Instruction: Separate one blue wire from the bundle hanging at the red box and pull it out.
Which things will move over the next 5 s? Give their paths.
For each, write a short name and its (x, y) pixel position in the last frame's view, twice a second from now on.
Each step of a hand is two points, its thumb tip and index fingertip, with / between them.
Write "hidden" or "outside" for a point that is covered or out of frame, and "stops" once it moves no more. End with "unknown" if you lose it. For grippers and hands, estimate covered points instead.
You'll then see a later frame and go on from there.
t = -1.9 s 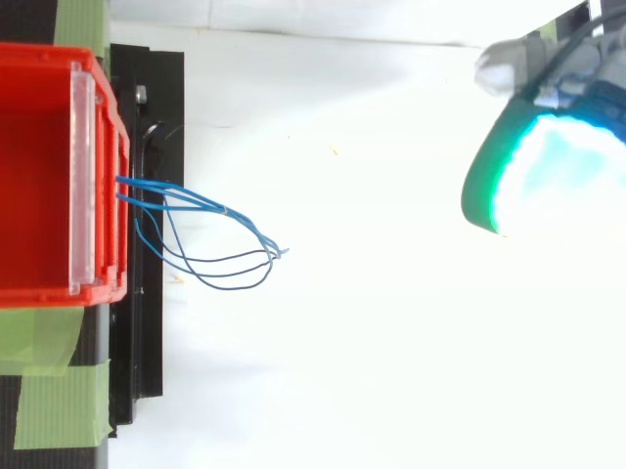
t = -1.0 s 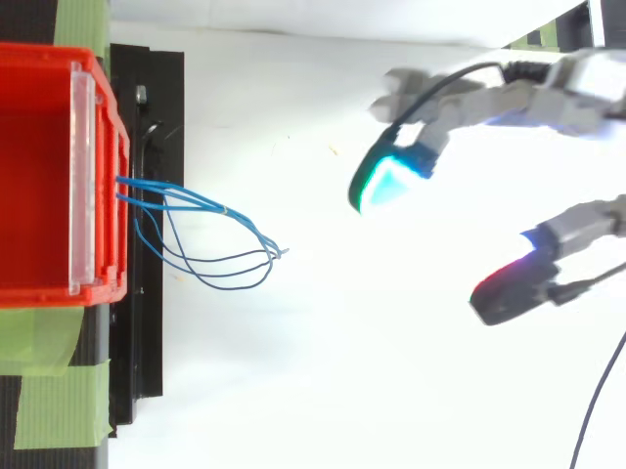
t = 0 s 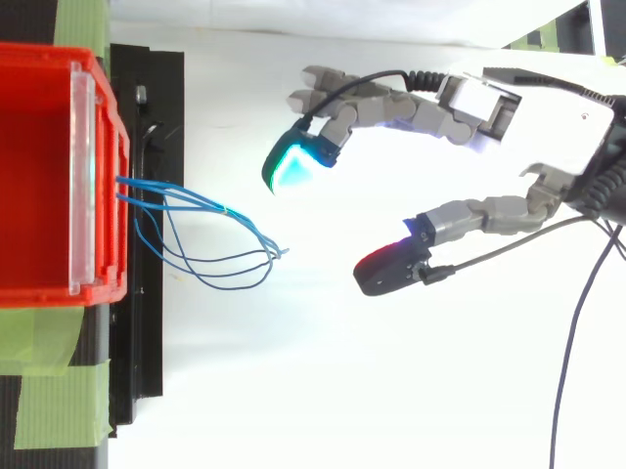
robot hand with glowing fingertips: (354, 273)/(276, 194) (303, 277)/(230, 198) (253, 281)/(183, 201) (229, 299)/(169, 228) (234, 300)/(187, 238) (243, 302)/(197, 238) (248, 287)/(201, 221) (247, 251)/(203, 188) (242, 253)/(200, 189) (239, 260)/(199, 195) (237, 261)/(199, 199)

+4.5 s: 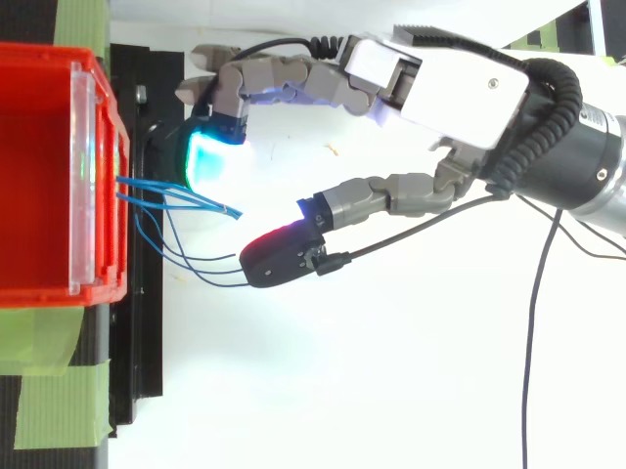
blue wire bundle: (206, 230) (206, 230) (206, 230) (205, 231) (205, 233) (205, 235) (207, 233) (211, 232) (216, 235) (218, 237) (225, 254)
robot hand with glowing fingertips: (239, 260)/(199, 195) (237, 261)/(199, 199) (235, 262)/(199, 203) (234, 263)/(200, 206) (232, 264)/(199, 211) (231, 265)/(199, 217) (229, 263)/(200, 219) (227, 259)/(201, 220) (221, 256)/(200, 224) (223, 255)/(203, 228) (244, 262)/(220, 258)

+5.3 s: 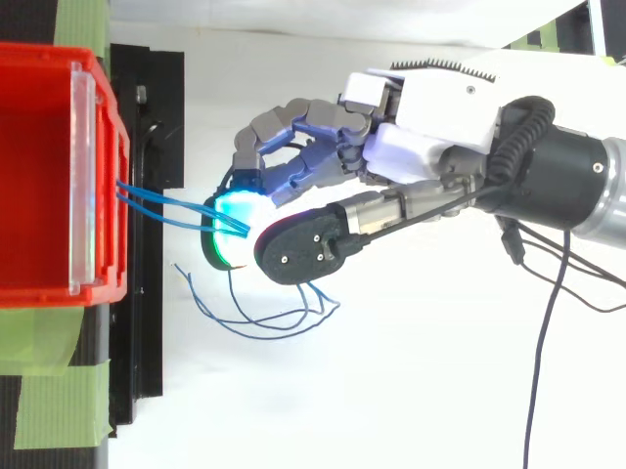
blue wire bundle: (240, 261) (253, 264) (265, 254) (271, 246) (273, 219) (280, 194) (284, 188) (288, 176) (290, 162) (291, 151) (289, 151)
robot hand with glowing fingertips: (254, 253)/(230, 267) (260, 247)/(236, 278) (253, 238)/(238, 283) (249, 234)/(239, 273) (249, 237)/(239, 247) (260, 221)/(246, 224) (267, 212)/(254, 215) (282, 195)/(266, 192) (291, 181)/(276, 170) (299, 171)/(284, 153) (301, 183)/(284, 153)

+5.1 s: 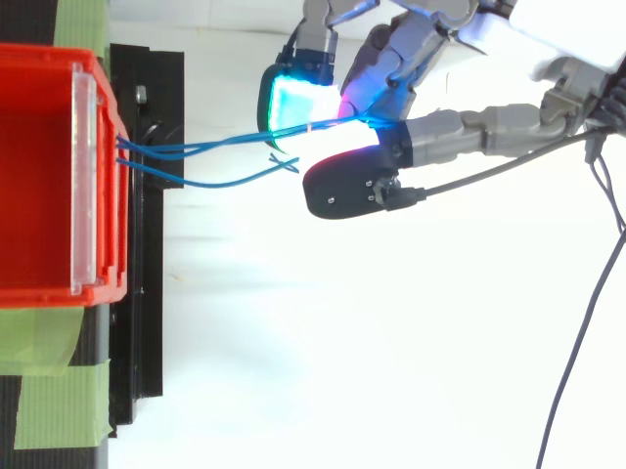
robot hand with glowing fingertips: (301, 186)/(285, 153) (307, 196)/(285, 153) (299, 164)/(285, 153) (297, 162)/(285, 153) (298, 163)/(286, 155) (298, 164)/(287, 157) (299, 167)/(287, 158) (303, 181)/(286, 159) (306, 187)/(286, 159) (306, 160)/(286, 159) (303, 169)/(286, 159)

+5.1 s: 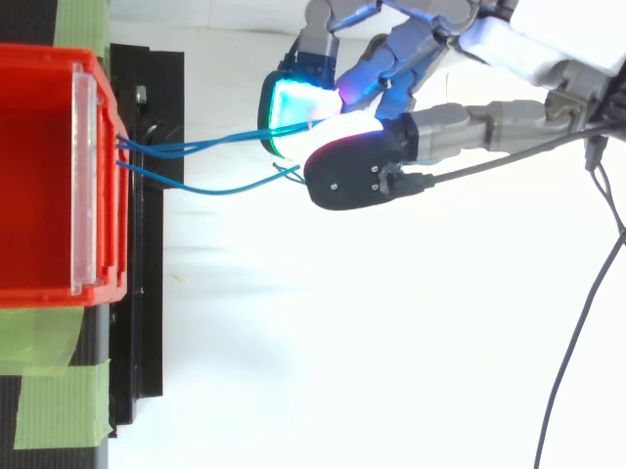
robot hand with glowing fingertips: (302, 176)/(286, 159) (300, 173)/(285, 159) (300, 173)/(285, 159) (299, 173)/(285, 159) (304, 188)/(284, 159) (305, 190)/(284, 159) (302, 180)/(284, 159) (305, 186)/(284, 161) (304, 182)/(286, 161) (302, 174)/(287, 161) (301, 175)/(288, 161)

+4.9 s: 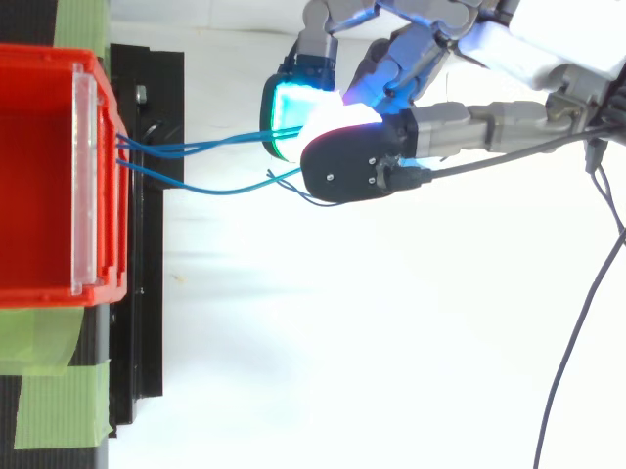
robot hand with glowing fingertips: (299, 169)/(288, 161) (307, 198)/(288, 162) (306, 169)/(288, 162) (308, 186)/(289, 162) (308, 186)/(289, 162) (308, 186)/(289, 162) (306, 182)/(293, 165) (305, 168)/(294, 166) (306, 152)/(294, 166) (305, 145)/(294, 166) (298, 168)/(294, 166)

